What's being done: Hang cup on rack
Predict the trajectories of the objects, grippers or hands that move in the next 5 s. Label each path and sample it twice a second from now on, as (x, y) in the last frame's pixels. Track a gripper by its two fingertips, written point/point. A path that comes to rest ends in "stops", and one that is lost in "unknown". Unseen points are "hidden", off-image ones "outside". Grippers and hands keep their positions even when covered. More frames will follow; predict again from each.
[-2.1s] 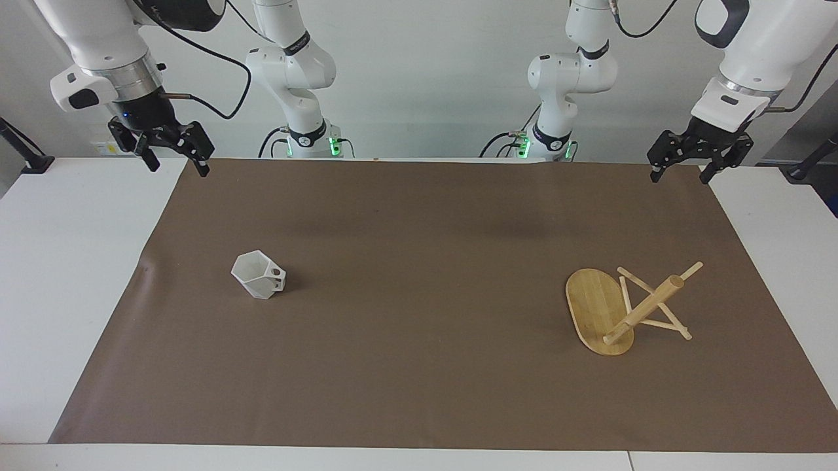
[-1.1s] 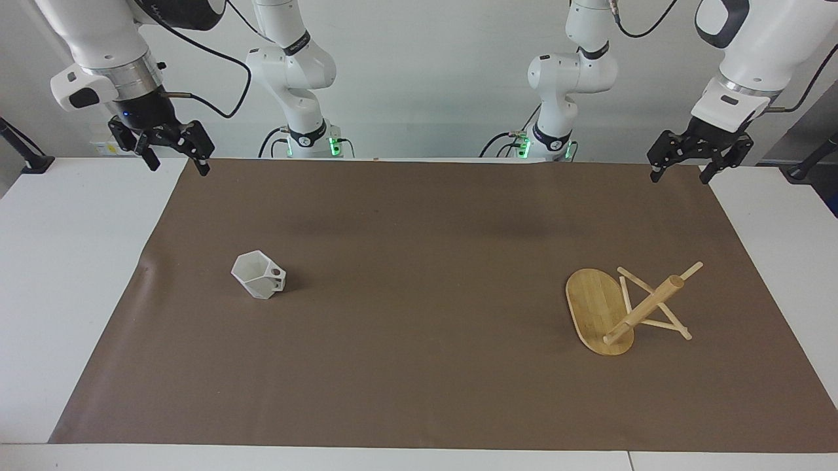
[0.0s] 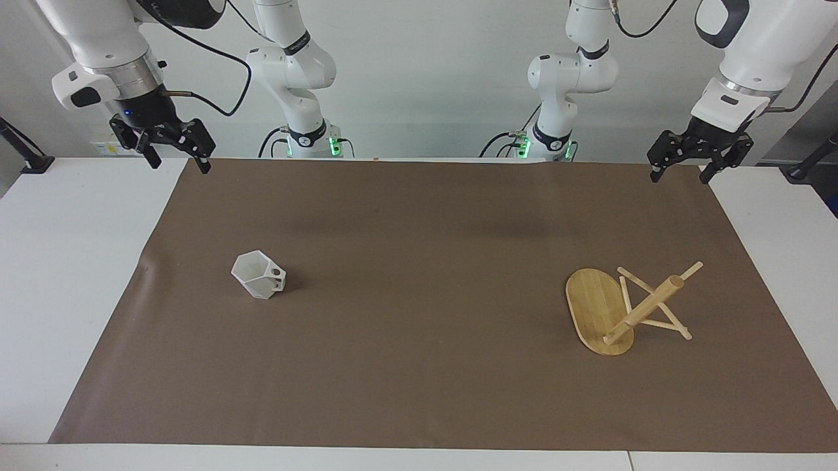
robot's right gripper: (159, 165)/(205, 170) (160, 165)/(206, 169) (160, 164)/(206, 169) (159, 165)/(207, 168) (160, 165)/(207, 168) (160, 165)/(207, 168) (160, 164)/(207, 168) (161, 164)/(207, 167) (157, 167)/(206, 168) (166, 199)/(213, 200) (190, 248)/(232, 247)

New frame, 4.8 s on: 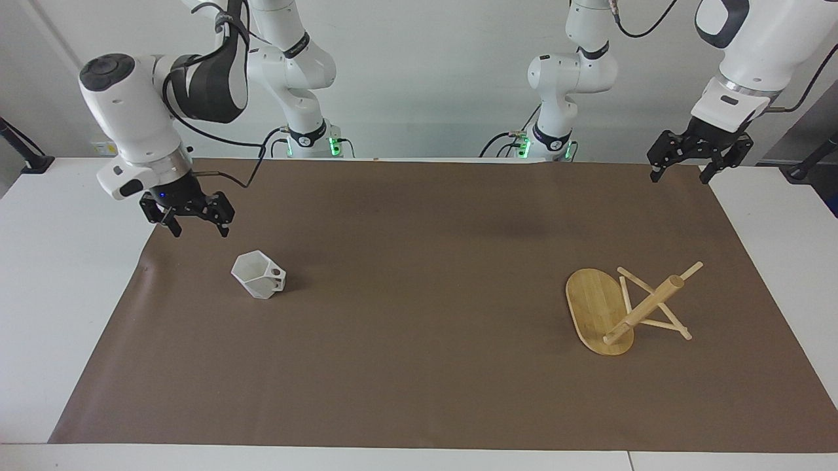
robot's right gripper: (181, 234)/(225, 234) (200, 255)/(240, 256) (212, 257)/(250, 258) (215, 258)/(252, 261) (214, 261)/(251, 265) (216, 264)/(252, 267) (219, 265)/(251, 268) (228, 268)/(245, 270) (232, 269)/(241, 269) stops

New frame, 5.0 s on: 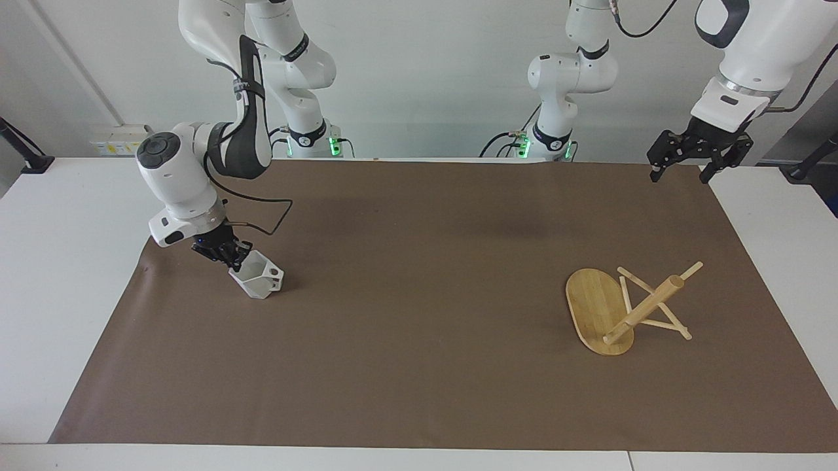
white hexagonal cup: (257, 273) (261, 265) (282, 243) (326, 225) (386, 203) (430, 180) (456, 170) (474, 170) (477, 170) (477, 170) (484, 171)
robot's left gripper: (657, 178)/(704, 179) (657, 178)/(704, 179) (657, 178)/(704, 179) (657, 178)/(704, 179) (657, 178)/(704, 179) (657, 178)/(704, 179) (656, 177)/(702, 178) (627, 175)/(660, 166) (593, 168)/(604, 147) (597, 187)/(585, 158) (585, 198)/(565, 166)
robot's right gripper: (236, 269)/(238, 269) (238, 261)/(239, 261) (257, 238)/(258, 238) (304, 223)/(305, 223) (365, 204)/(366, 203) (421, 175)/(422, 174) (429, 174)/(431, 173) (448, 175)/(449, 174) stops

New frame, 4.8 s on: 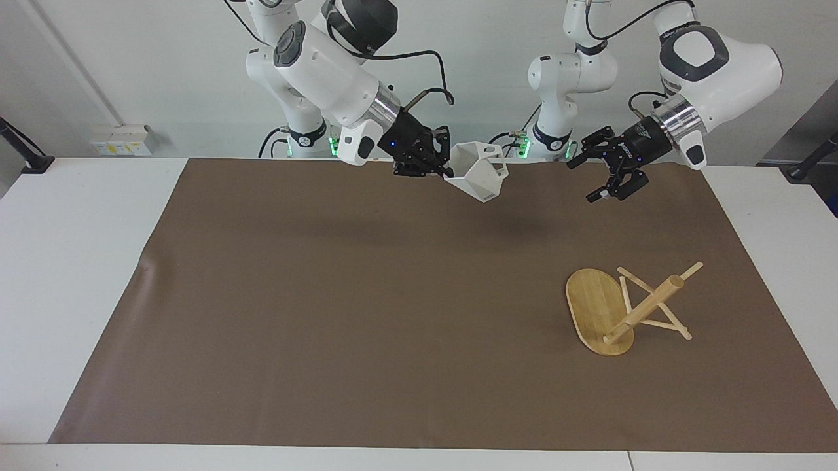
white hexagonal cup: (477, 170) (498, 174) (501, 178) (503, 179) (503, 178) (503, 178) (501, 180) (516, 191) (540, 210) (564, 241) (572, 265)
robot's left gripper: (590, 199)/(571, 168) (551, 201)/(532, 169) (534, 208)/(517, 174) (520, 207)/(504, 173) (515, 208)/(500, 176) (511, 207)/(499, 182) (510, 209)/(498, 183) (521, 216)/(510, 191) (557, 233)/(539, 209) (583, 255)/(558, 234) (597, 274)/(568, 256)
robot's right gripper: (450, 176)/(451, 175) (471, 178)/(473, 178) (475, 184)/(477, 183) (475, 184)/(477, 183) (475, 184)/(477, 183) (475, 183)/(476, 183) (468, 187)/(483, 178) (455, 190)/(489, 169) (447, 193)/(483, 172) (390, 212)/(426, 189) (291, 218)/(333, 203)

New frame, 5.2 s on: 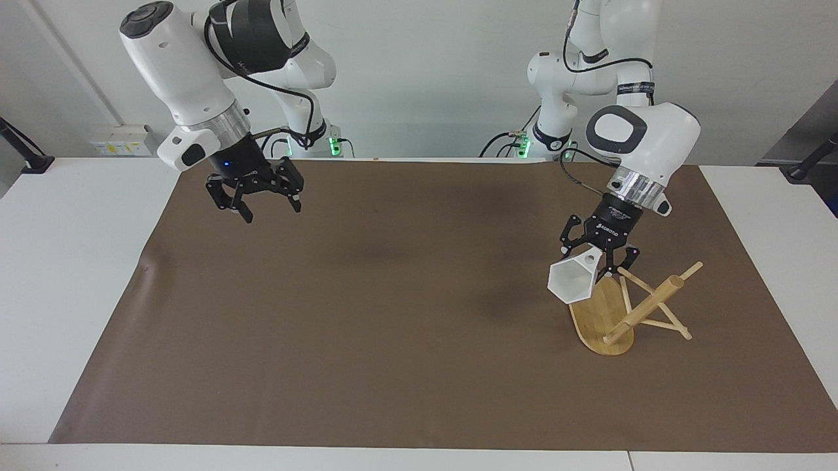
white hexagonal cup: (575, 276) (590, 283) (605, 289) (614, 292) (622, 296) stops
robot's left gripper: (594, 283)/(564, 266) (606, 288)/(574, 272) (618, 293)/(586, 278) (625, 295)/(592, 282) (630, 296)/(598, 284) (638, 295)/(596, 280) (648, 288)/(606, 270) (676, 255)/(632, 235) (683, 233)/(641, 209) (677, 220)/(659, 193) (662, 207)/(682, 191)
robot's right gripper: (255, 219)/(300, 209) (193, 219)/(239, 218) (173, 214)/(218, 215) (173, 183)/(219, 187) (171, 174)/(219, 179) (172, 178)/(221, 180) (173, 177)/(221, 181) (166, 178)/(213, 183) stops

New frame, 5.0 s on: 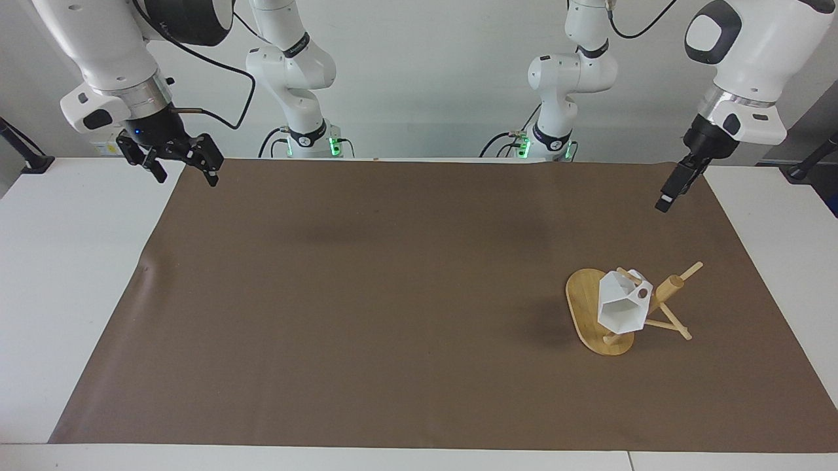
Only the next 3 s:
robot's left gripper: (663, 208)/(681, 191) (639, 179)/(681, 172) (644, 163)/(690, 162) (642, 169)/(687, 166) (643, 169)/(688, 166) (651, 169)/(695, 165) (651, 169)/(695, 165)

